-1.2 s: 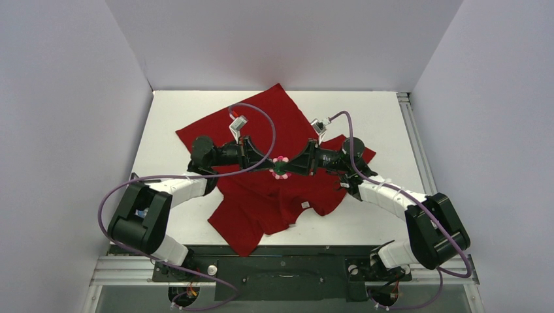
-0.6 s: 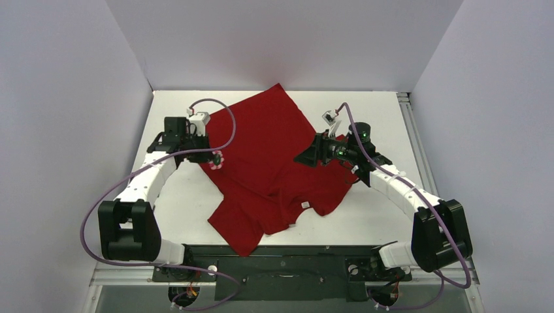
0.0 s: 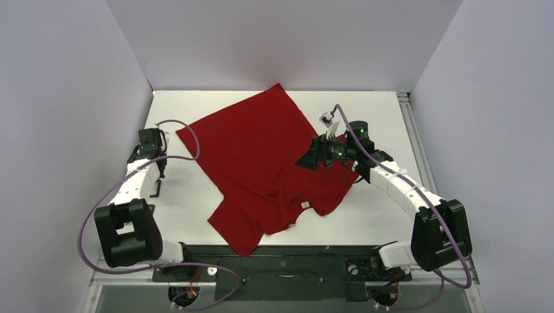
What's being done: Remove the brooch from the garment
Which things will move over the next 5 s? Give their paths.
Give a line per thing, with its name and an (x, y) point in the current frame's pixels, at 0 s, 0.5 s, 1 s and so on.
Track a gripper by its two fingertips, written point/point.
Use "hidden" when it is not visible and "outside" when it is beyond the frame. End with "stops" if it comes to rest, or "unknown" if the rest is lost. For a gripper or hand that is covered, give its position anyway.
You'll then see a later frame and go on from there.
red T-shirt: (270, 166) (270, 166) (270, 166) (270, 166) (270, 166) (270, 166) (270, 166) (272, 165) (278, 166) stops
robot's left gripper: (148, 178)/(148, 178) (141, 181)/(141, 181) (142, 183)/(143, 183) (146, 186)/(152, 188) (145, 188)/(163, 193) (155, 177)/(179, 185) (214, 173)/(228, 190) (245, 195)/(251, 217) (262, 199)/(266, 222) (267, 209)/(268, 232) (257, 164)/(266, 180)
robot's right gripper: (297, 163)/(308, 161) (297, 165)/(308, 163) (298, 166)/(308, 164) (296, 168)/(307, 165) (294, 171)/(305, 167) (304, 173)/(316, 167) (334, 181)/(349, 176) (347, 172)/(359, 166) (358, 158)/(369, 152) (362, 157)/(374, 150) (356, 132)/(374, 126)

